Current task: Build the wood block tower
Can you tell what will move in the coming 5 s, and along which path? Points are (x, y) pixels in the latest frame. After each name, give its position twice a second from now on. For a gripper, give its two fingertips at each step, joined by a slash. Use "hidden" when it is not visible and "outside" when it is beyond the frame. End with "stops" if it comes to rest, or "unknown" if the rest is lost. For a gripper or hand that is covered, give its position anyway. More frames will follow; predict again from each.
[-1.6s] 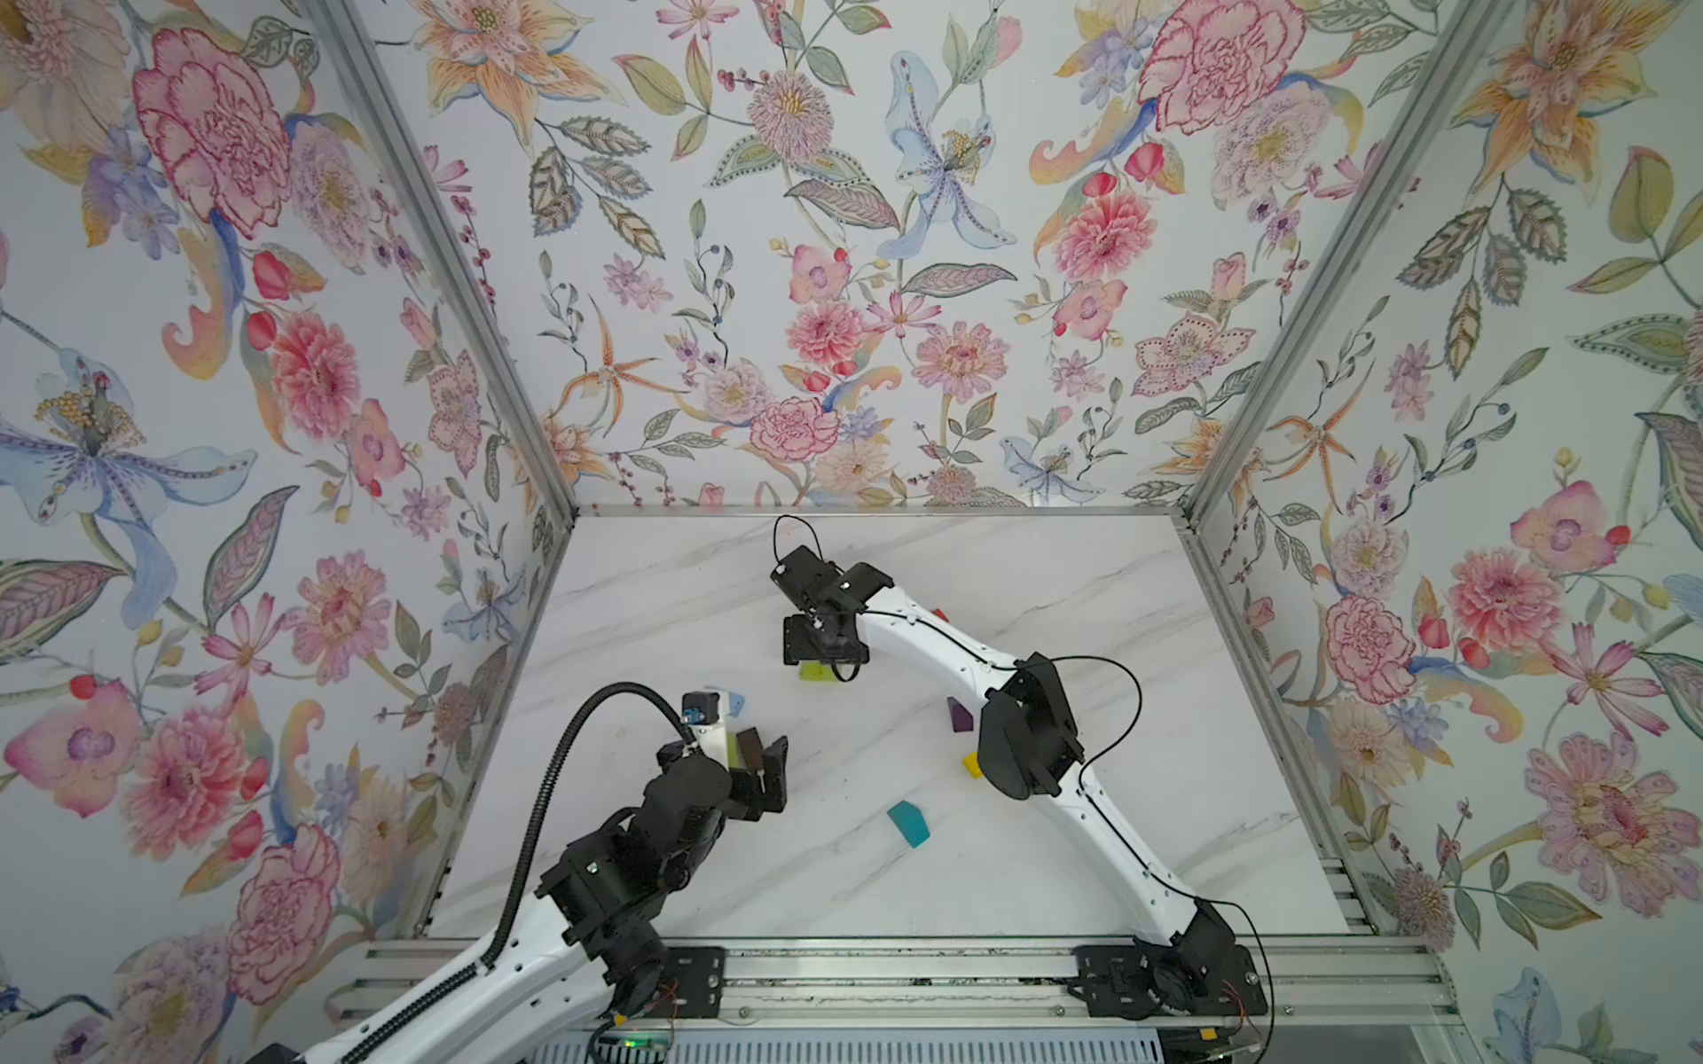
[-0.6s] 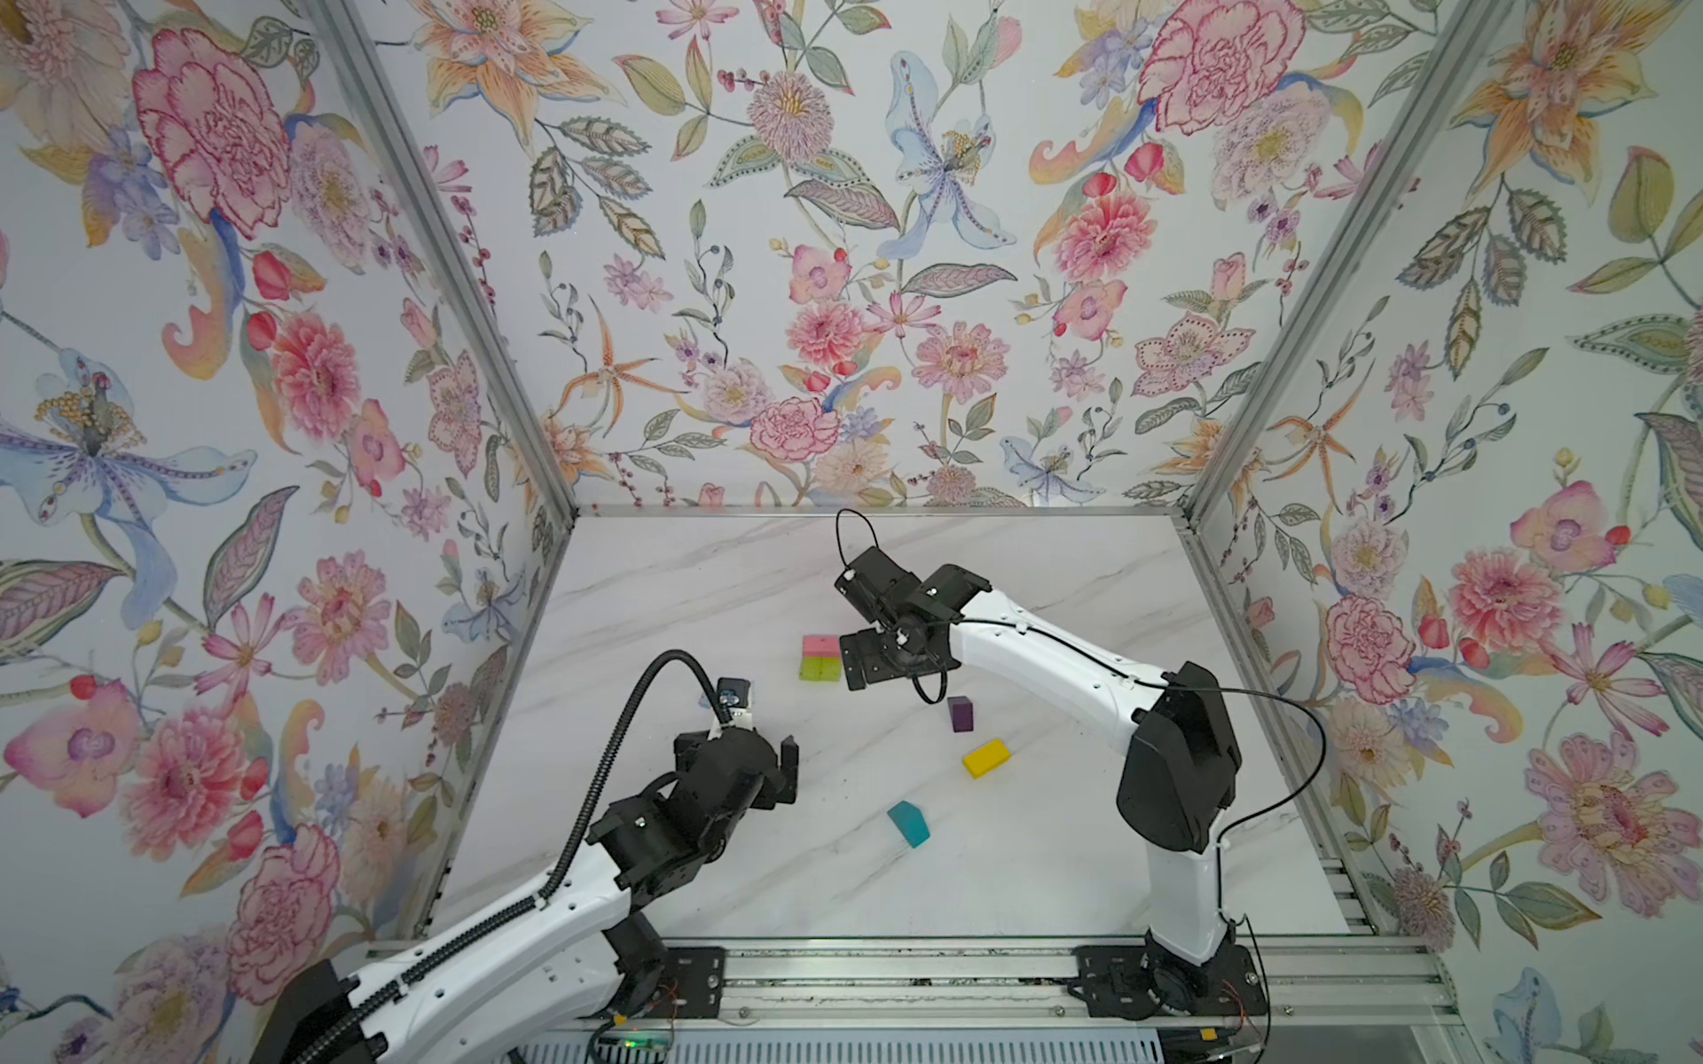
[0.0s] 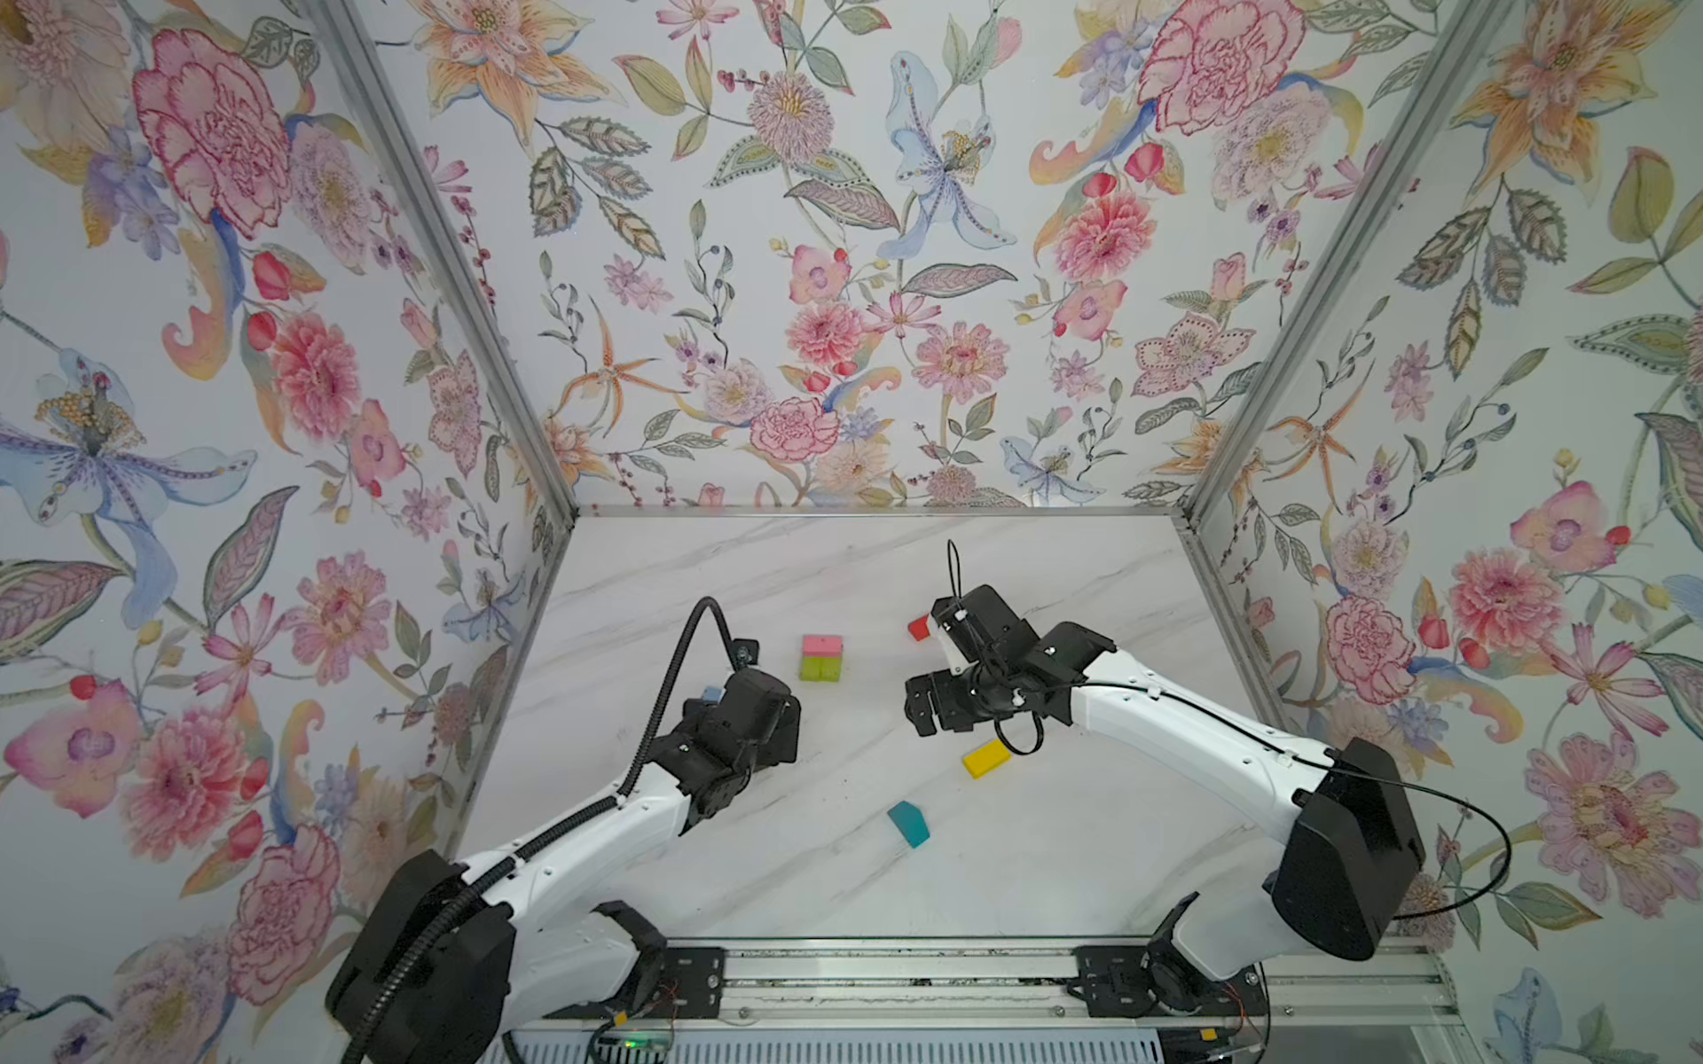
robot's left gripper: (719, 718)/(786, 713) (718, 705)/(785, 701) (670, 707)/(737, 694) (658, 717)/(723, 700) (662, 724)/(726, 709) (683, 715)/(745, 707) (693, 706)/(754, 699) (705, 703)/(750, 696) (710, 706)/(748, 700) (730, 696)/(769, 691) (762, 688)/(802, 685)

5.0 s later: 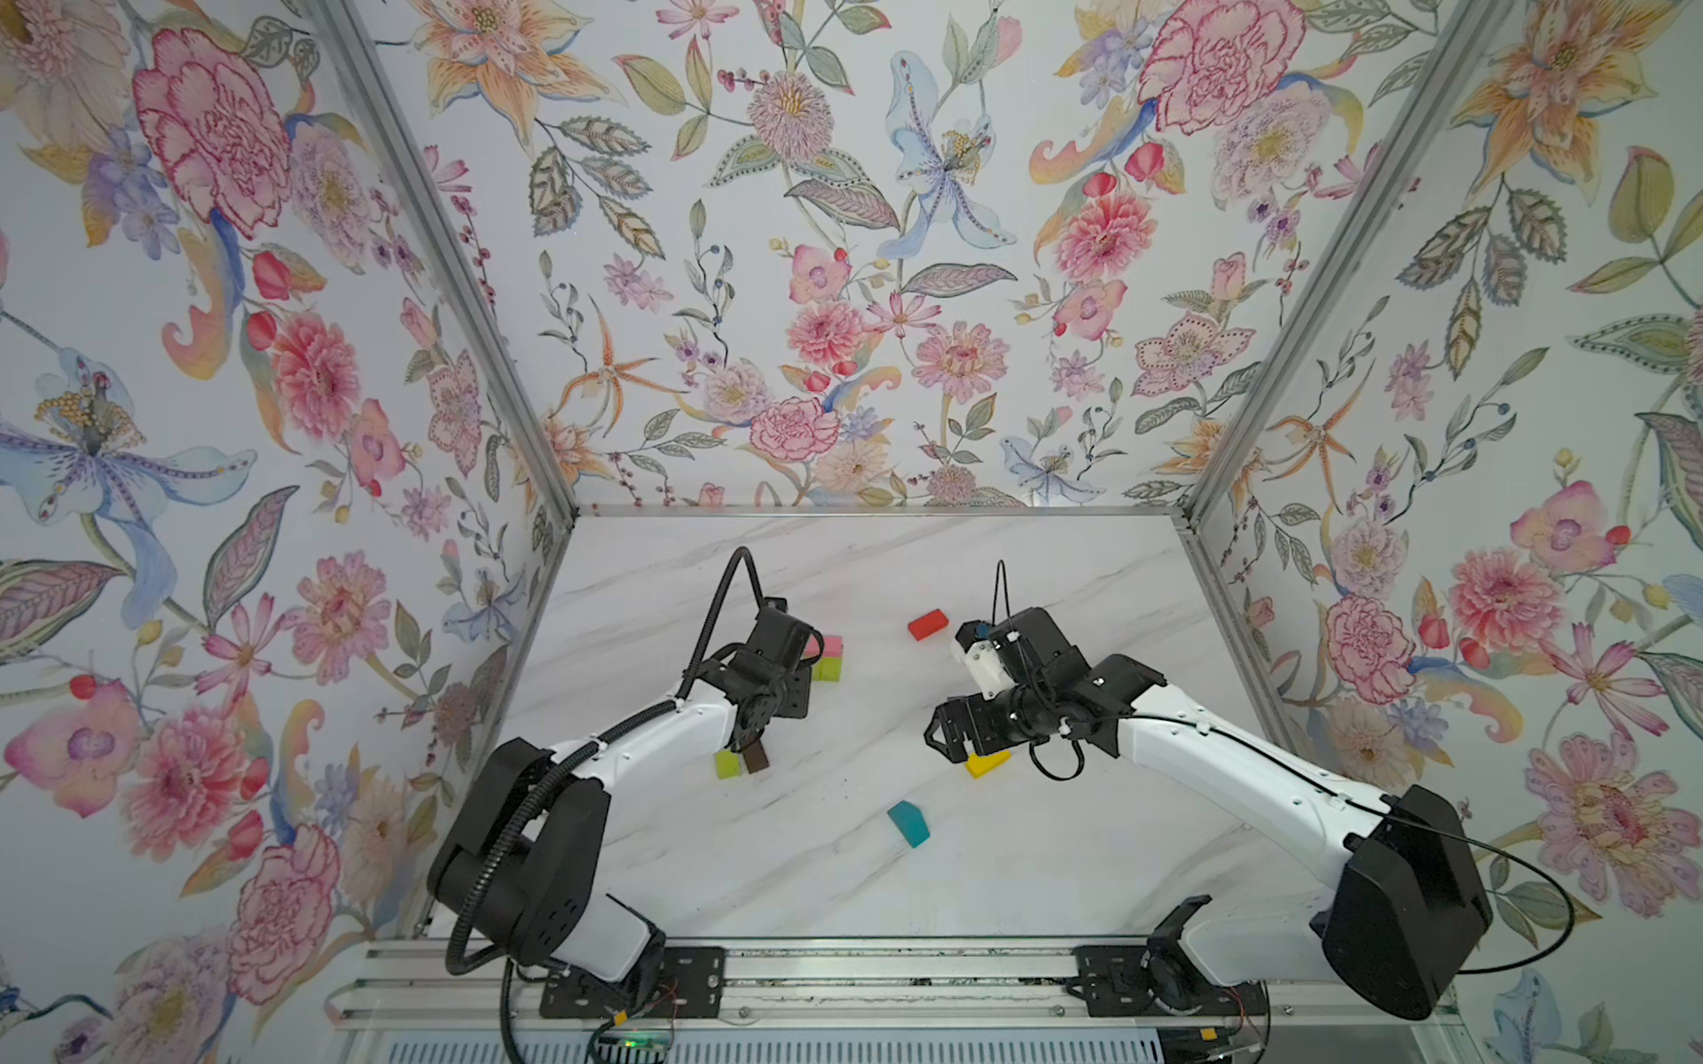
robot's left gripper: (762, 688)/(802, 685) (794, 688)/(833, 686) (811, 668)/(849, 666) (813, 667)/(851, 665) (809, 664)/(847, 662) (805, 667)/(842, 664) (805, 664)/(842, 662) (806, 663)/(843, 661) (805, 663)/(844, 661) (805, 662)/(847, 659) (789, 634)/(836, 629)
robot's right gripper: (928, 738)/(984, 721) (959, 722)/(1017, 712) (970, 718)/(1028, 711) stops

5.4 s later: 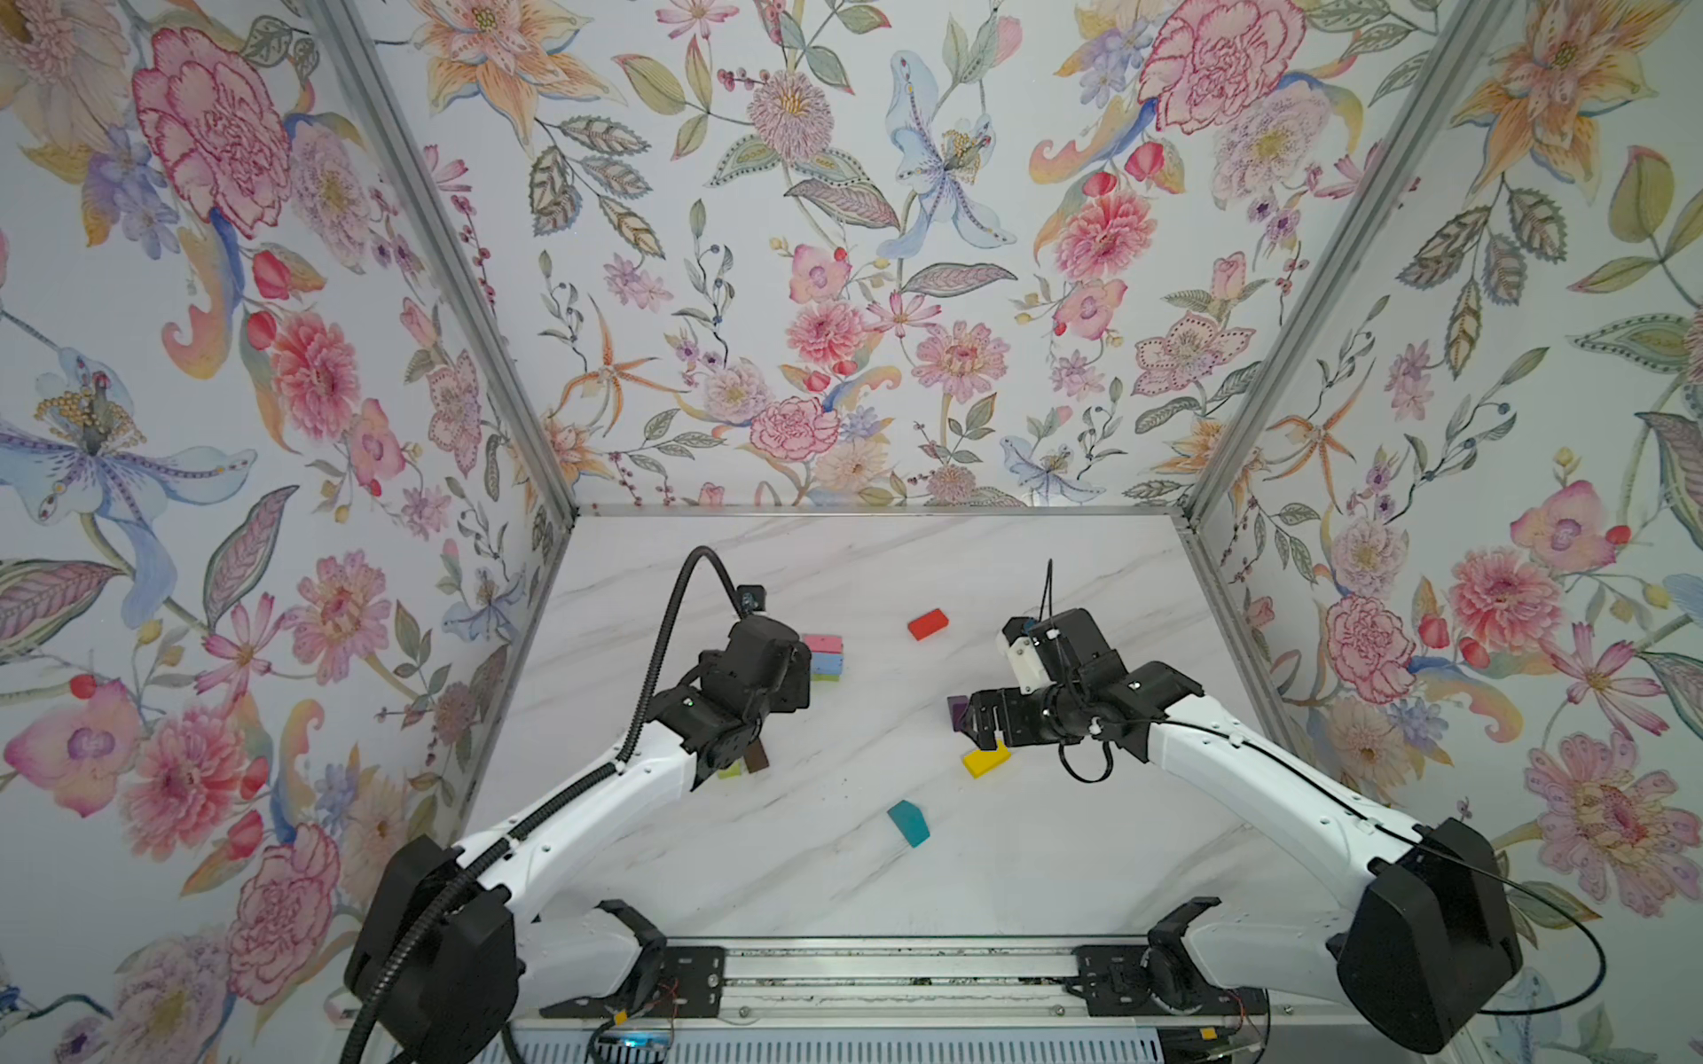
robot's left gripper: (739, 668)/(799, 659) (717, 713)/(784, 704) (724, 749)/(787, 743) (737, 755)/(797, 749) (746, 756)/(806, 750) (760, 738)/(820, 731) (754, 735)/(815, 728) (728, 751)/(785, 736) (716, 762)/(764, 745) (701, 770)/(743, 752) (698, 770)/(738, 753)
robot's right gripper: (961, 726)/(1021, 720) (909, 725)/(972, 713) (895, 710)/(962, 696) (916, 732)/(987, 718) (942, 736)/(1013, 724) (948, 724)/(1018, 715) (929, 715)/(995, 704) (930, 712)/(995, 703) (941, 719)/(1006, 712) stops

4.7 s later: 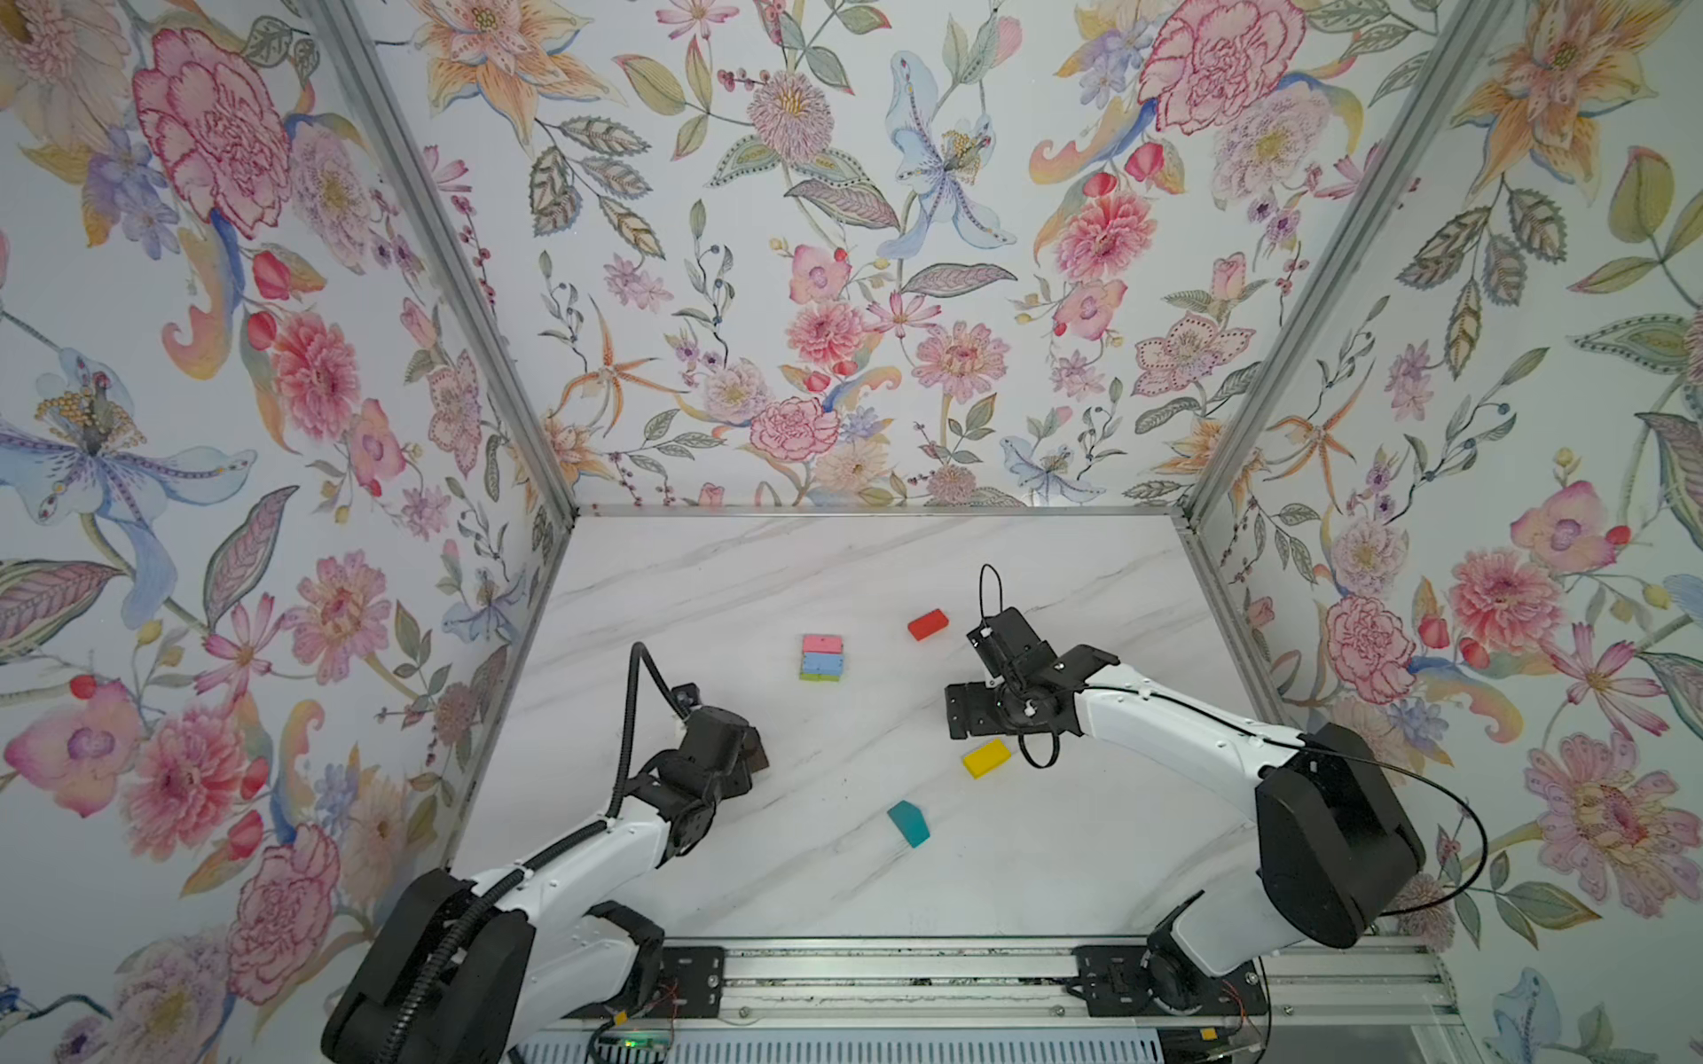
robot's left gripper: (697, 770)/(737, 753) (700, 773)/(740, 757) (710, 767)/(736, 757) (716, 762)/(735, 755) (717, 746)/(737, 741) (725, 733)/(745, 727) (743, 699)/(762, 694) (778, 667)/(797, 663) (799, 650)/(817, 646) stops

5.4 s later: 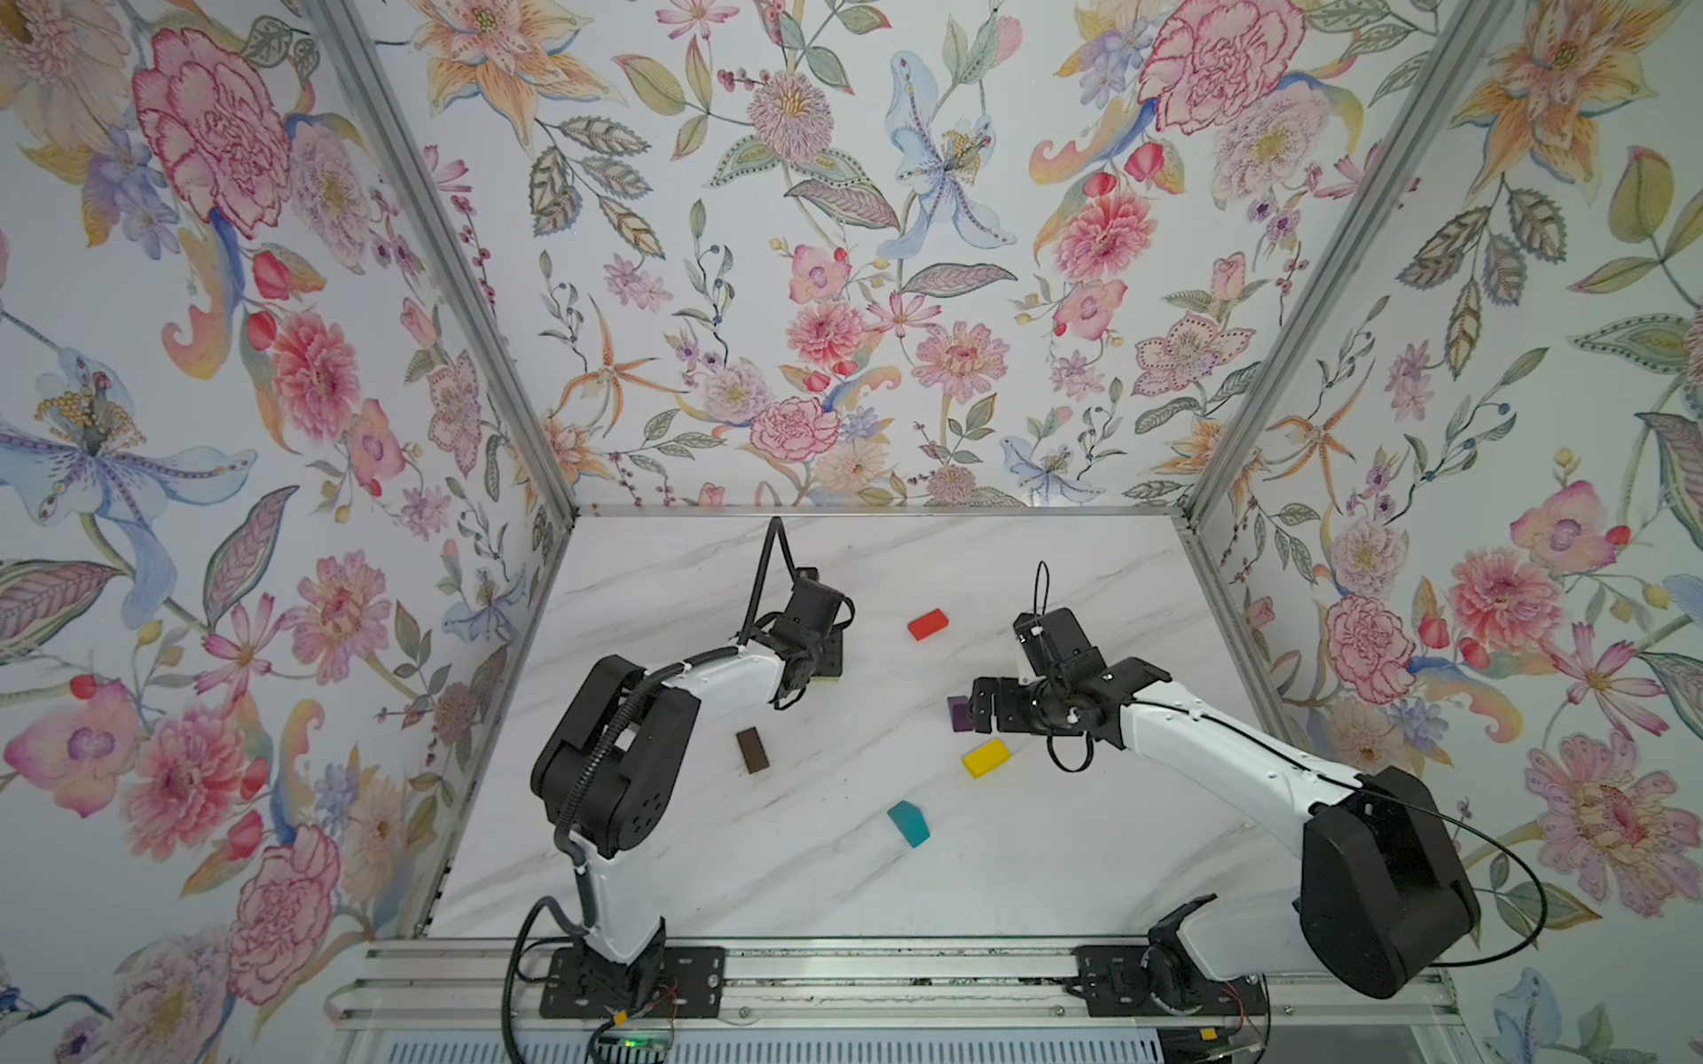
robot's left gripper: (812, 649)/(830, 647) (811, 650)/(829, 647) (810, 650)/(830, 647) (809, 650)/(831, 647) (808, 636)/(842, 633) (738, 662)/(805, 653) (705, 733)/(770, 721) (716, 750)/(779, 739) (716, 769)/(778, 754) (722, 785)/(773, 771) (724, 759)/(773, 747)
robot's right gripper: (969, 710)/(1032, 713) (970, 709)/(1033, 712) (970, 710)/(1033, 713) (970, 710)/(1032, 713) (969, 712)/(1032, 715) (946, 728)/(1010, 724) (889, 740)/(956, 723) (883, 751)/(953, 732) (906, 737)/(976, 719) stops

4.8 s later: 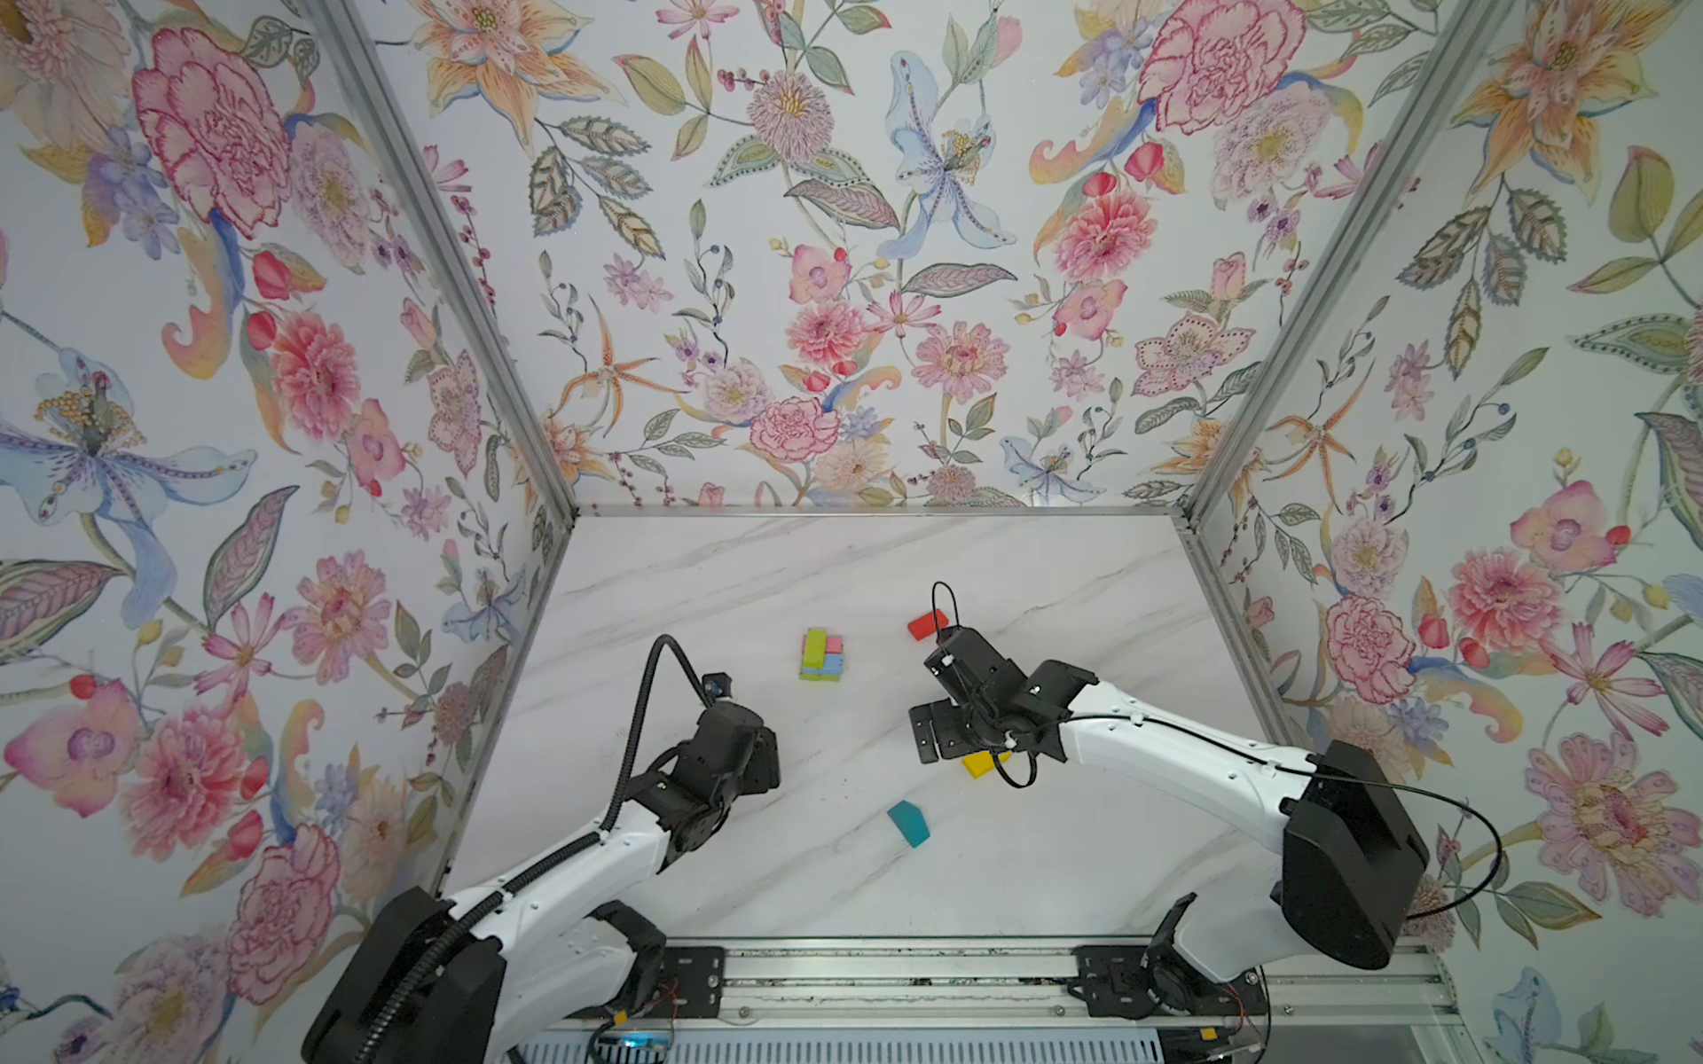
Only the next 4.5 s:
robot's left gripper: (723, 756)/(774, 744) (727, 763)/(775, 752) (738, 758)/(779, 749) (760, 755)/(795, 749) (803, 753)/(834, 749) (803, 747)/(837, 744) (731, 738)/(768, 729) (690, 775)/(748, 752) stops
robot's right gripper: (918, 734)/(984, 717) (916, 729)/(981, 713) (929, 727)/(994, 713) (937, 729)/(1002, 716) (945, 732)/(1011, 719) (954, 737)/(1020, 725) (897, 750)/(958, 737) (805, 747)/(847, 737) (792, 759)/(830, 752) (792, 755)/(824, 749)

